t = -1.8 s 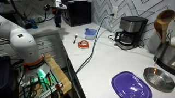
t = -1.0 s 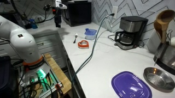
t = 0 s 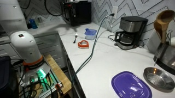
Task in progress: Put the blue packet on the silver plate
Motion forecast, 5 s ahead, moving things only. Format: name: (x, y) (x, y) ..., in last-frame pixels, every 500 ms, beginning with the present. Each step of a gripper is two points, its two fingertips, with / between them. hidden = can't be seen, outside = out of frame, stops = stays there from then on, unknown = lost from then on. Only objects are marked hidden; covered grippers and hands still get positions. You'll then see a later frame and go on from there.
blue snack packet: (88, 31) (88, 31) (88, 31) (88, 31) (88, 31) (88, 31) (88, 31) (88, 31) (88, 31) (88, 26) (90, 25)
gripper: (75, 19)/(74, 20) (79, 21)/(77, 22) (81, 23)/(79, 24) (82, 23)/(80, 23) (85, 26)/(84, 26) (86, 28)/(85, 28) (86, 29)/(85, 29) (86, 29)/(86, 29) (86, 29)/(86, 29) (86, 24)/(86, 24) (87, 15)/(87, 15)

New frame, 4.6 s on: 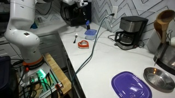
blue snack packet: (88, 25) (91, 25) (94, 25) (97, 26) (100, 29) (104, 32) (131, 47) (149, 52) (152, 57) (156, 65) (160, 72)
gripper: (86, 22)/(86, 22) (88, 14)/(88, 14) (92, 12)/(92, 12) (94, 21)/(95, 21) (95, 21)/(95, 21) (101, 26)/(101, 26) (128, 39)/(129, 39) (143, 46)/(143, 46) (144, 48)/(143, 48) (146, 56)/(146, 56) (153, 64)/(153, 64)

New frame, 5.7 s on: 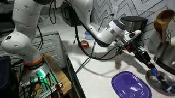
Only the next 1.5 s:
gripper: (154, 68)/(152, 68) (154, 63)/(146, 62) (141, 54)/(132, 52) (132, 42)/(123, 38)

